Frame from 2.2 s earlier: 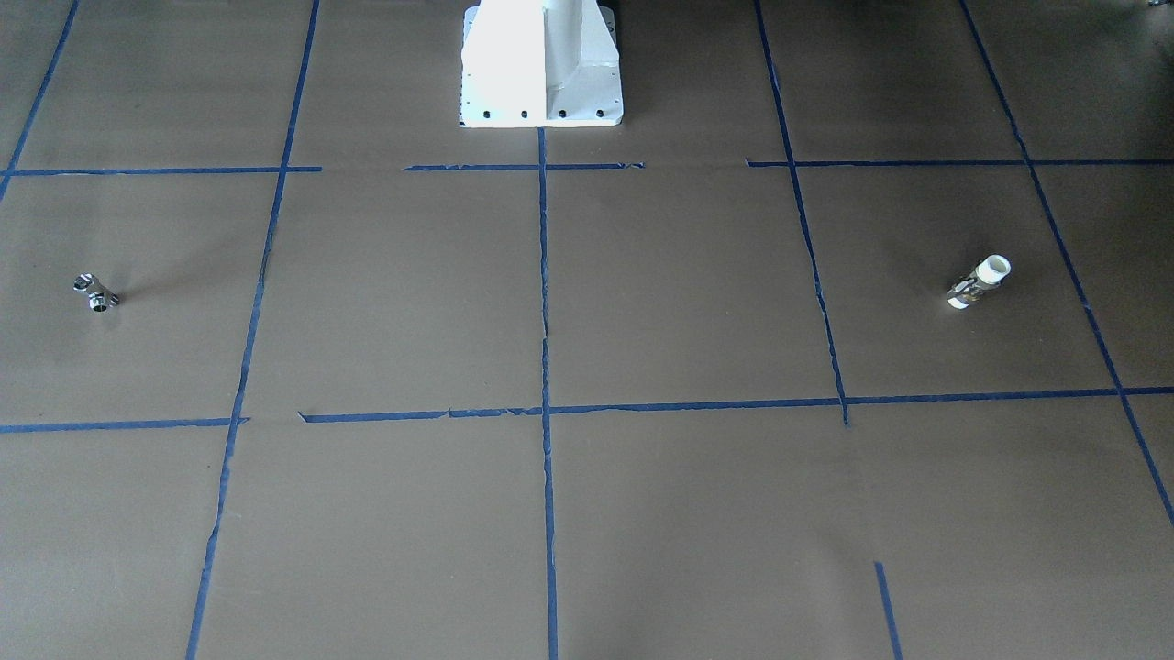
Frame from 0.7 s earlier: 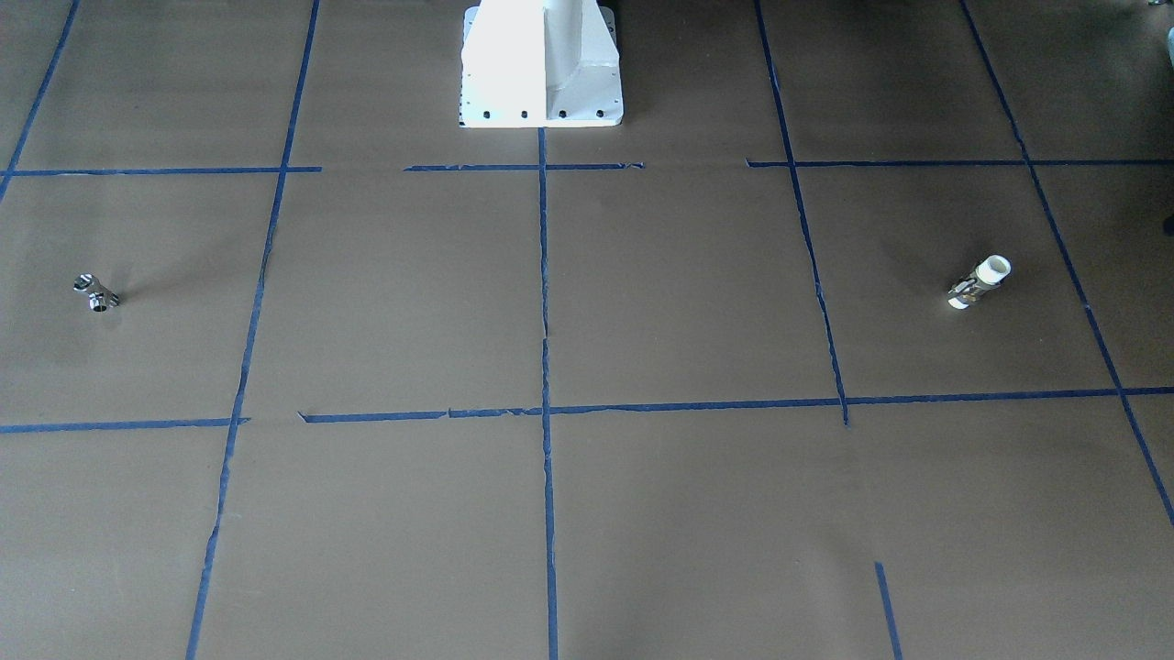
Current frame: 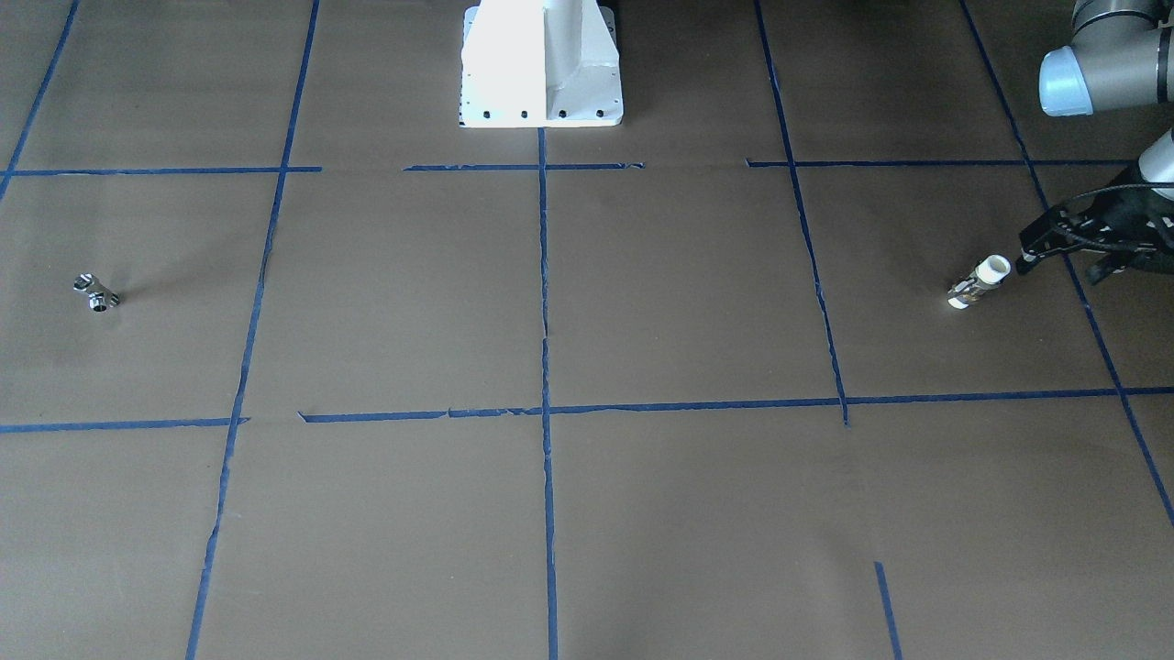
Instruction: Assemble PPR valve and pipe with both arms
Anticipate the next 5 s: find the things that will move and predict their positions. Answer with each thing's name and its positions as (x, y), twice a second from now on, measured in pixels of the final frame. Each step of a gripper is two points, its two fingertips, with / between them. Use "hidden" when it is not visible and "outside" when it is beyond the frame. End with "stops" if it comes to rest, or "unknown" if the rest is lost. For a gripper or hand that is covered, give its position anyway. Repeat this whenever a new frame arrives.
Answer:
white and metal PPR valve: (978, 282) (978, 282) (978, 282) (970, 279) (942, 267) (915, 256) (757, 253) (591, 251) (564, 260) (550, 269) (540, 277)
robot's left gripper: (1109, 291)/(1041, 280) (1062, 293)/(996, 285) (1051, 290)/(985, 281) (1023, 291)/(987, 286) (1007, 285)/(983, 281) (965, 260)/(938, 257) (773, 241)/(747, 239) (607, 244)/(582, 245) (551, 247)/(526, 249) (548, 263)/(523, 265) (554, 274)/(529, 276)

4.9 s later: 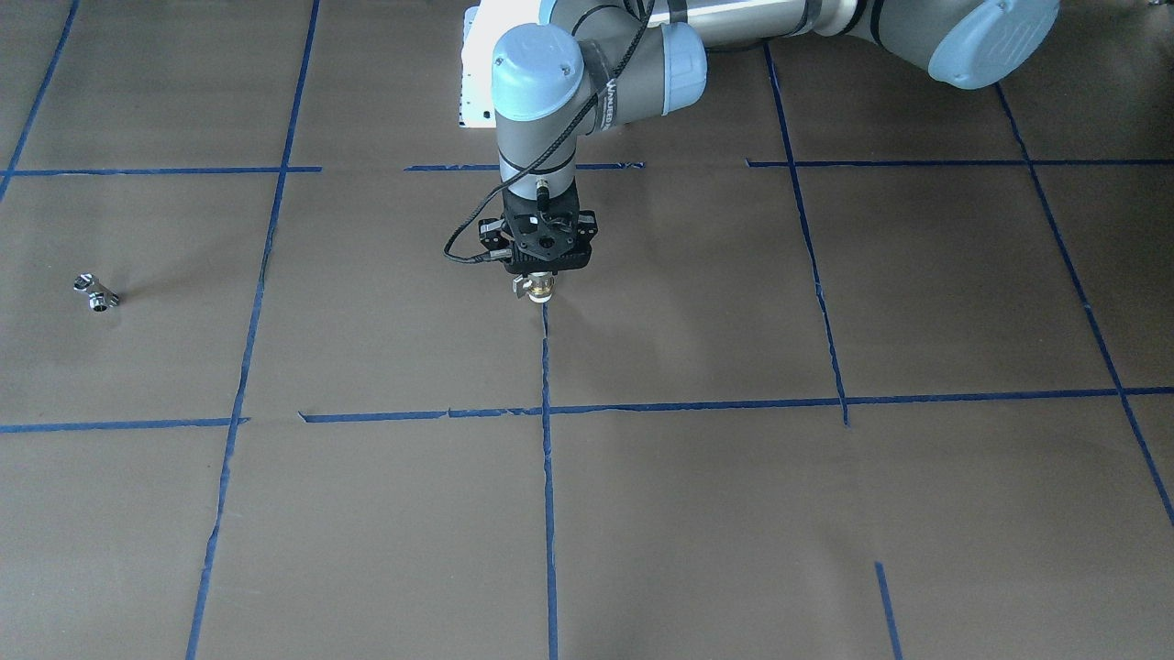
robot's left gripper: (553, 273)/(528, 275) (558, 278)/(533, 280) (568, 279)/(526, 283) (583, 277)/(514, 282) (652, 285)/(580, 283) (841, 320)/(767, 306) (1113, 325)/(1033, 303) outside/(1172, 237) outside stops
robot's right gripper: outside outside outside outside outside outside outside outside (61, 221)/outside (111, 245)/(37, 258) (119, 277)/(46, 294)

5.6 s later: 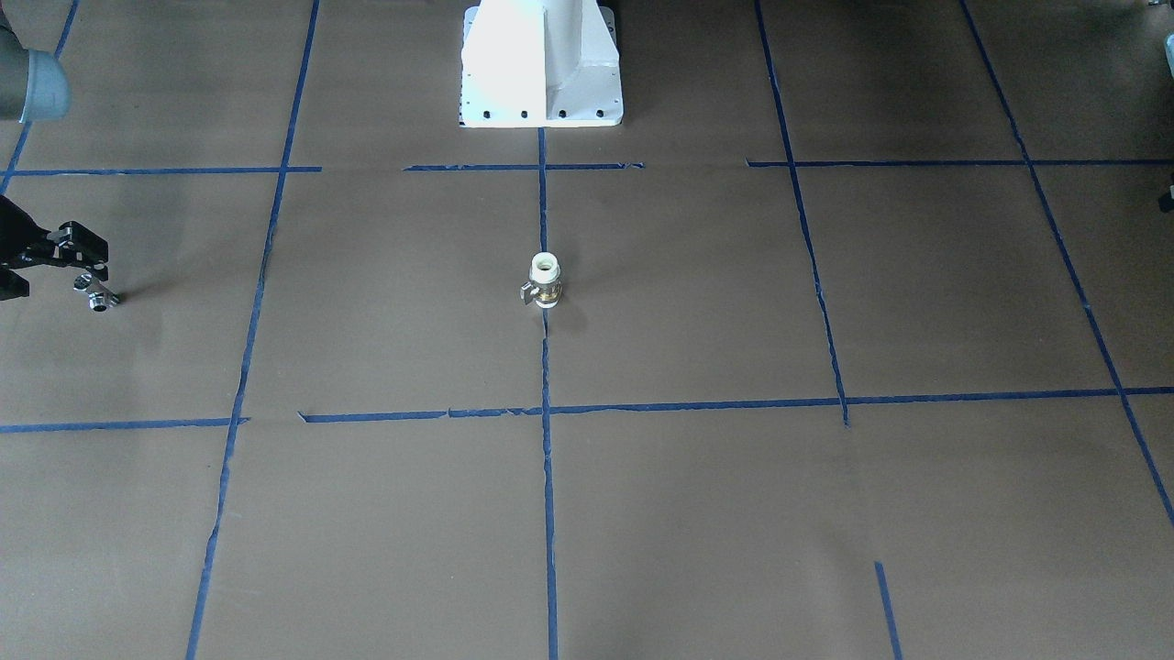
small chrome pipe fitting: (95, 293) (95, 293) (95, 293) (95, 293) (118, 303) (154, 318) (278, 295) (409, 270) (512, 225) (528, 233) (542, 241)
robot's right gripper: (107, 276)/(35, 291) (120, 281)/(48, 296) (130, 280)/(61, 295) (125, 283)/(75, 295) (114, 286)/(93, 291) (166, 309)/(145, 314) (265, 318)/(244, 321) (424, 272)/(402, 273) (540, 219)/(519, 222) (563, 219)/(543, 224) (550, 235)/(530, 241)

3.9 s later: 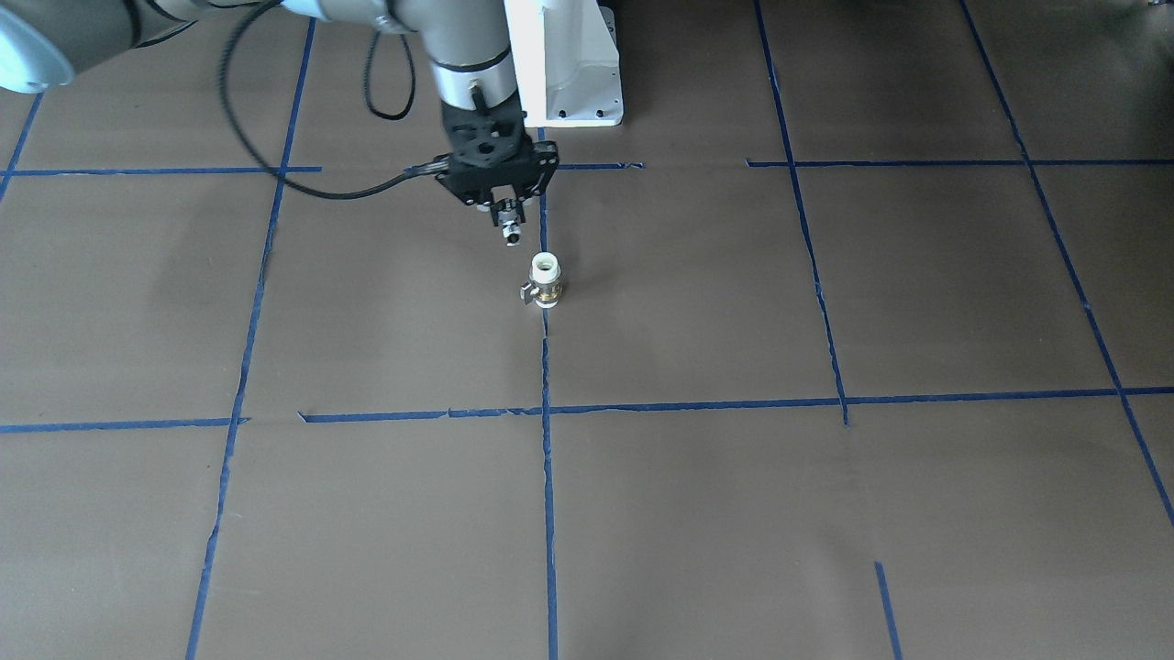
small chrome pipe fitting: (508, 224) (524, 231) (541, 238) (546, 251) stops
robot's right gripper: (517, 227)/(495, 229) (563, 219)/(543, 224) (552, 231)/(532, 237) (557, 244)/(538, 250) stops

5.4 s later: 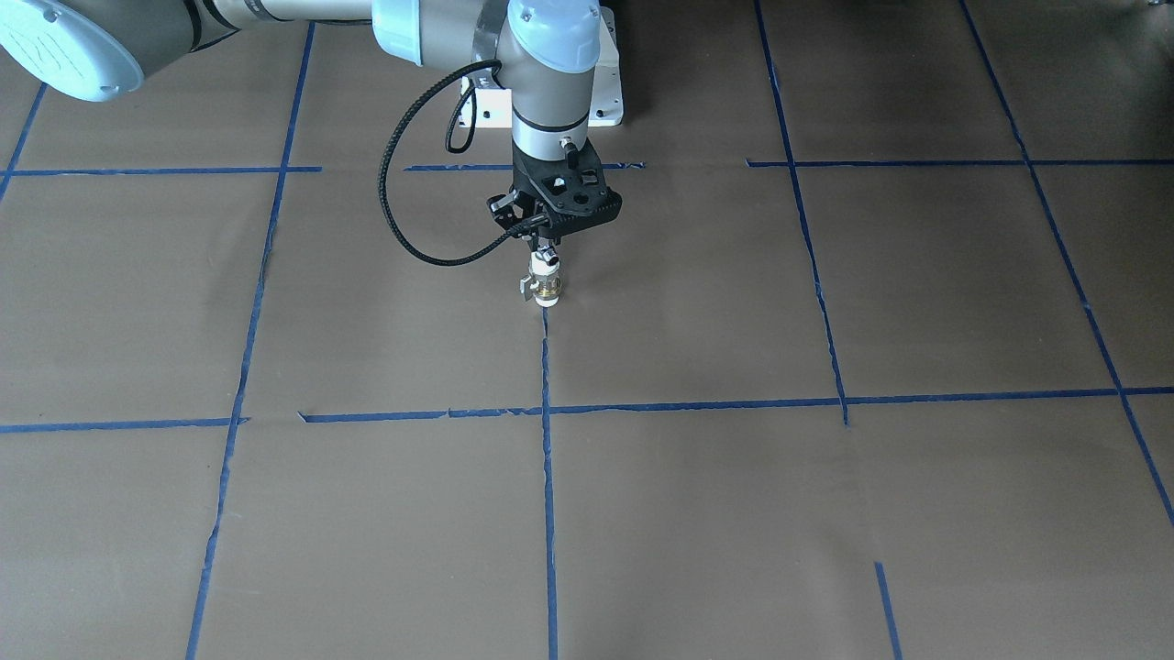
robot's right gripper: (557, 244)/(538, 250) (553, 248)/(534, 254) (574, 236)/(516, 256) (562, 253)/(493, 273) (473, 330)/(390, 348) (253, 423)/(158, 449) outside outside outside outside outside

